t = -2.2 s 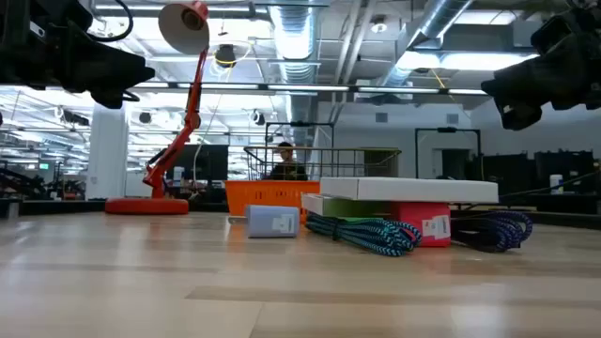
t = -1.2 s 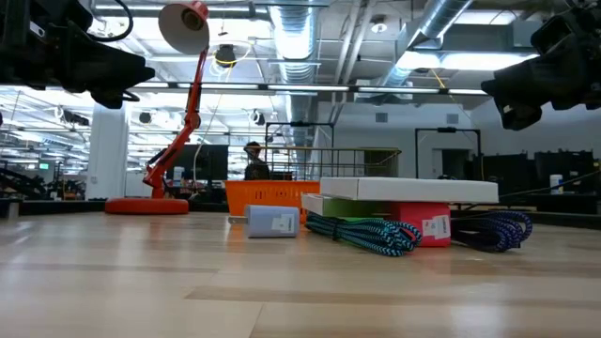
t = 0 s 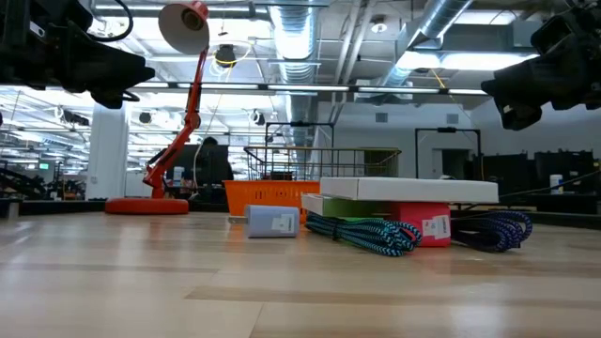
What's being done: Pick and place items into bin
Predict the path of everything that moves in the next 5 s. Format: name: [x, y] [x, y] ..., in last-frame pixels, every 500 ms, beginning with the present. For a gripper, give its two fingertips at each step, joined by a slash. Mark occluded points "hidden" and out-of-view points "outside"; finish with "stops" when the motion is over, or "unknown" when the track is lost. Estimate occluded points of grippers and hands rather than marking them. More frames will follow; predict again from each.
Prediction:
robot's right gripper: [490, 83]/[479, 91] [490, 83]/[479, 91] [490, 83]/[479, 91] [490, 83]/[479, 91] [489, 82]/[479, 90] [487, 55]/[478, 70] [486, 102]/[485, 119] [507, 158]/[511, 176] [519, 176]/[532, 209] [513, 167]/[526, 205] [491, 169]/[506, 211]

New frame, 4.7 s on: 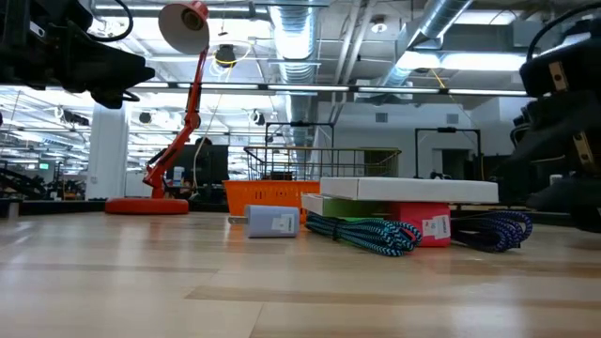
robot's right gripper: [504, 170]/[518, 209] [483, 171]/[498, 214] [471, 173]/[488, 218] [467, 172]/[484, 216] [463, 168]/[479, 213] [459, 167]/[475, 212] [459, 171]/[476, 215] [457, 173]/[475, 216] [452, 173]/[470, 216] [450, 179]/[469, 223] [436, 177]/[454, 225]

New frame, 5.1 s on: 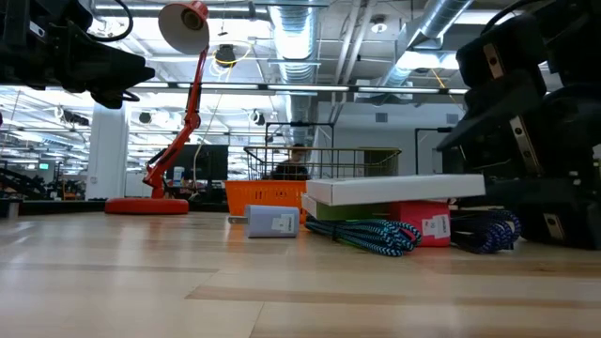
flat white box: [395, 189] [393, 186] [393, 183] [395, 174] [388, 148] [384, 125] [387, 127] [390, 141] [391, 155] [386, 164] [384, 170]
robot's right gripper: [437, 179]/[454, 224] [444, 192]/[450, 209] [445, 192]/[448, 202] [445, 177]/[448, 187] [442, 156]/[444, 164] [429, 129]/[430, 137] [428, 121]/[429, 126] [426, 131]/[427, 136] [417, 149]/[418, 154] [409, 157]/[411, 161] [407, 161]/[409, 168]

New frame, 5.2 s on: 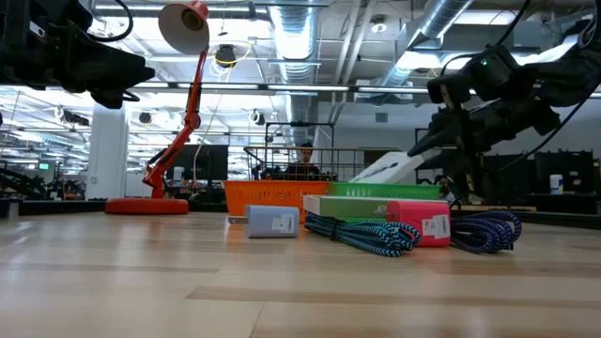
flat white box: [385, 173] [388, 177] [390, 181] [392, 183] [393, 184] [393, 184] hidden hidden hidden hidden hidden
robot's right gripper: [405, 157]/[408, 167] [404, 157]/[408, 169] [403, 154]/[409, 173] [402, 150]/[410, 176] [403, 148]/[411, 176] [407, 152]/[415, 180] [412, 153]/[420, 182] [422, 145]/[429, 178] [451, 149]/[461, 189] [450, 161]/[462, 198] [412, 124]/[419, 159]

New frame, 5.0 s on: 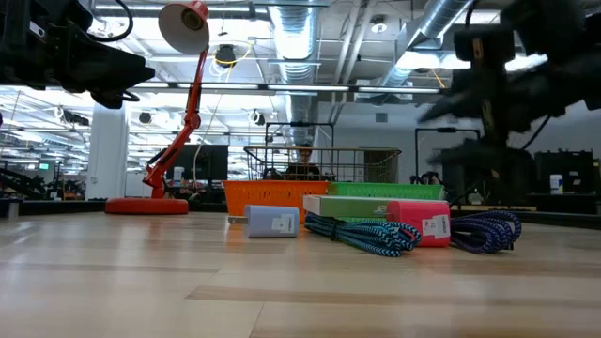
robot's left gripper: [152, 72]/[144, 64] [152, 72]/[144, 64] [153, 68]/[144, 59] [153, 64]/[145, 55] [163, 59]/[156, 54] [205, 71]/[198, 65] [261, 73]/[255, 64] [298, 89]/[300, 73] [270, 112]/[271, 99] [277, 146]/[268, 154] [328, 142]/[316, 161]
robot's right gripper: [412, 124]/[419, 159] [408, 61]/[401, 98] [440, 94]/[429, 127] [443, 105]/[433, 135] [445, 115]/[436, 144] [452, 147]/[455, 178] [457, 162]/[466, 193] [457, 159]/[470, 193] [464, 159]/[472, 193] stops

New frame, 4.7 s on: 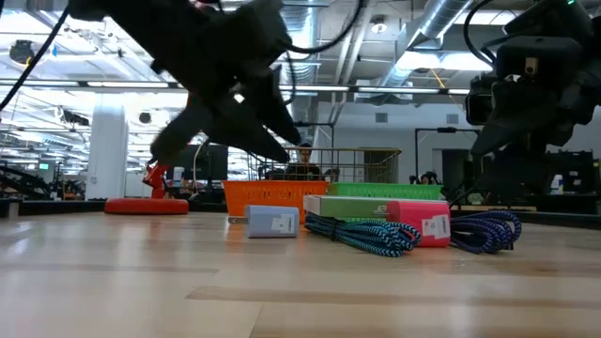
robot's left gripper: [303, 142]/[294, 159] [318, 148]/[304, 167] [314, 159]/[297, 178] [320, 138]/[320, 138] [287, 145]/[287, 145] [288, 153]/[288, 153] [294, 173]/[294, 173] [298, 188]/[298, 188] [301, 191]/[301, 191] [299, 199]/[299, 199] [299, 210]/[299, 210]
robot's right gripper: [467, 160]/[468, 191] [468, 161]/[468, 191] [468, 161]/[468, 191] [468, 161]/[468, 191] [462, 163]/[461, 189] [461, 162]/[460, 188] [460, 160]/[458, 186] [456, 157]/[455, 184] stops

